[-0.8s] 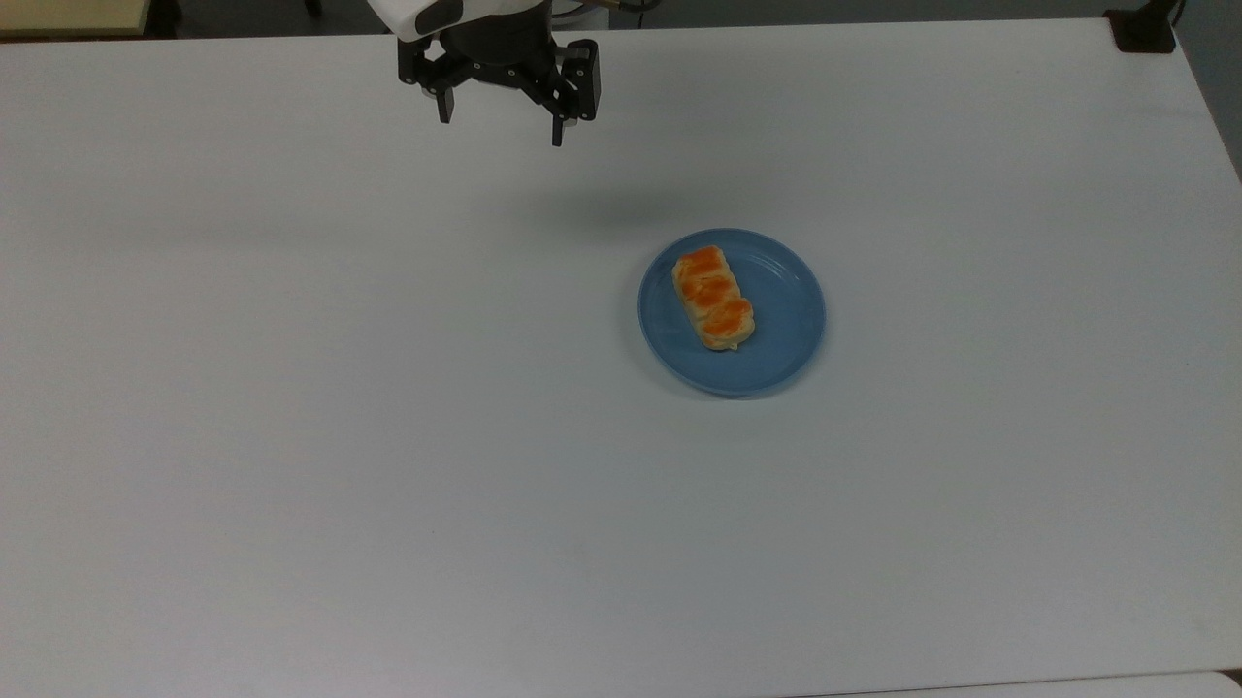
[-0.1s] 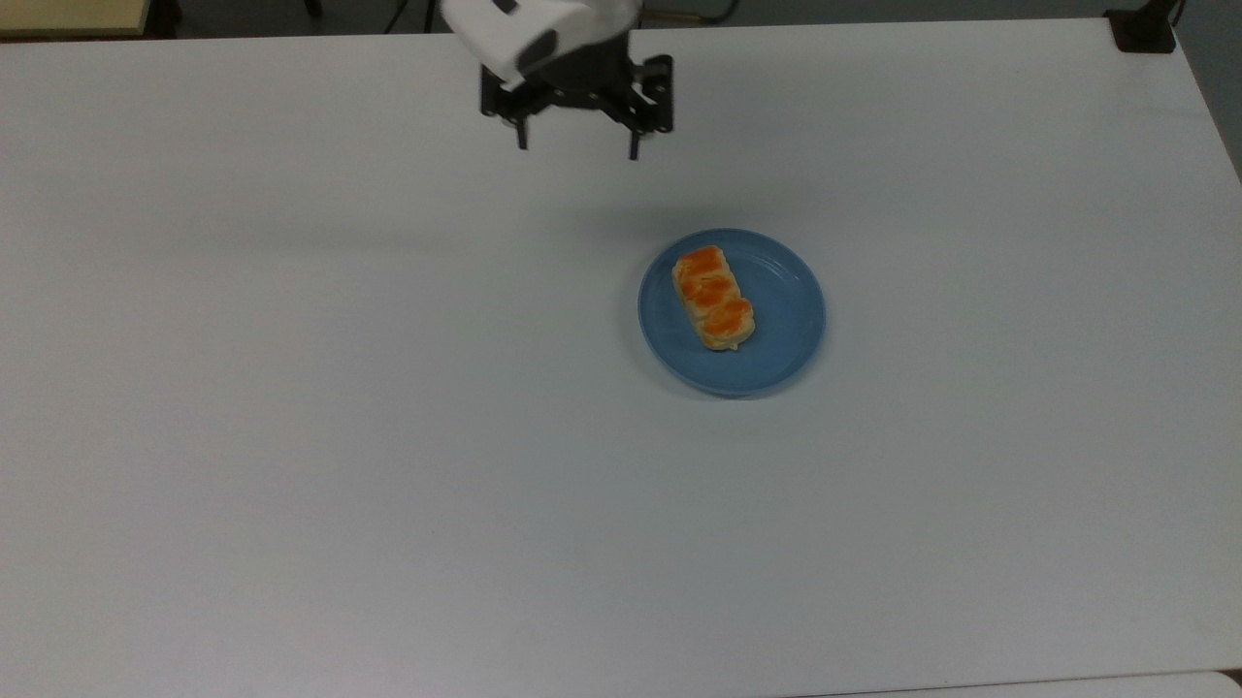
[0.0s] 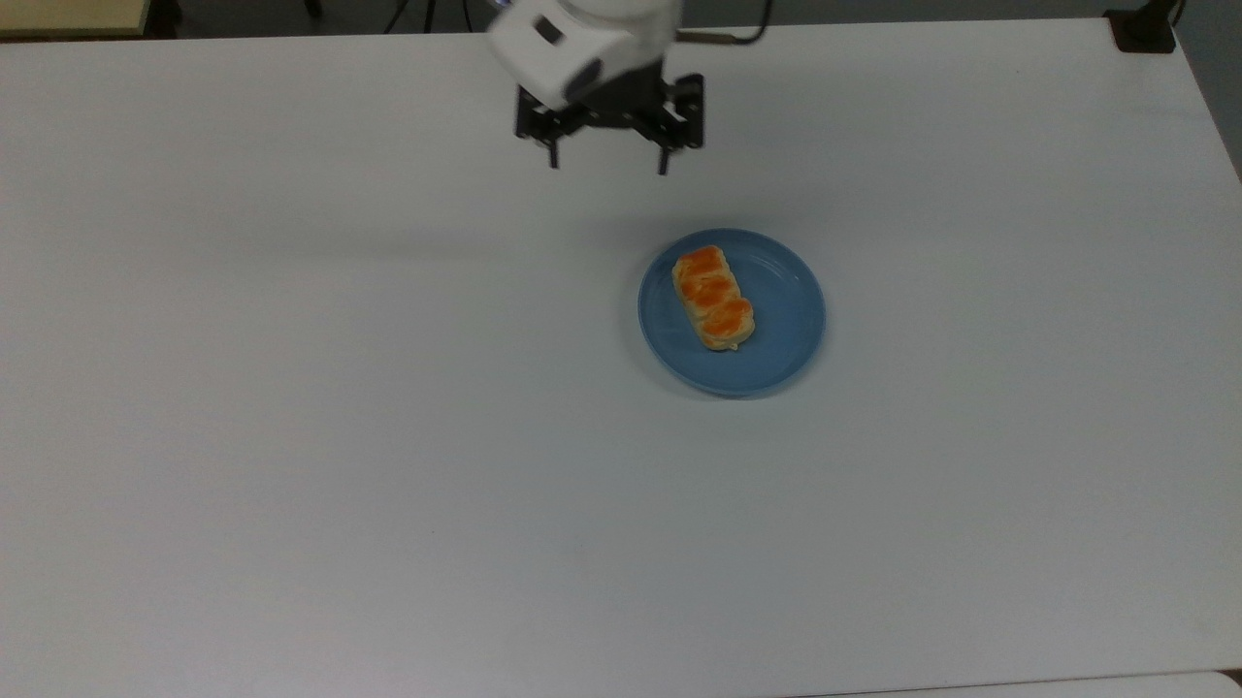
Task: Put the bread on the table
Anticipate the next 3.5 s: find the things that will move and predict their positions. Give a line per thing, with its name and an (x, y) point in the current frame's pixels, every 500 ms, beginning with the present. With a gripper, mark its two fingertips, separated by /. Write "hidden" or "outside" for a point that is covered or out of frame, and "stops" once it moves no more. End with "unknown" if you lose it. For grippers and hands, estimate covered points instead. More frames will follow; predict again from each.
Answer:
golden bread roll: (712, 299) (712, 299) (715, 301) (709, 284) (610, 284) (493, 329) (505, 388) (508, 396)
black robot gripper: (553, 167)/(662, 174) (633, 255)/(726, 253) (676, 298)/(745, 292) (671, 281)/(737, 273) (568, 278)/(642, 271) (452, 325)/(527, 321) (465, 382)/(553, 385) (445, 252)/(556, 264)

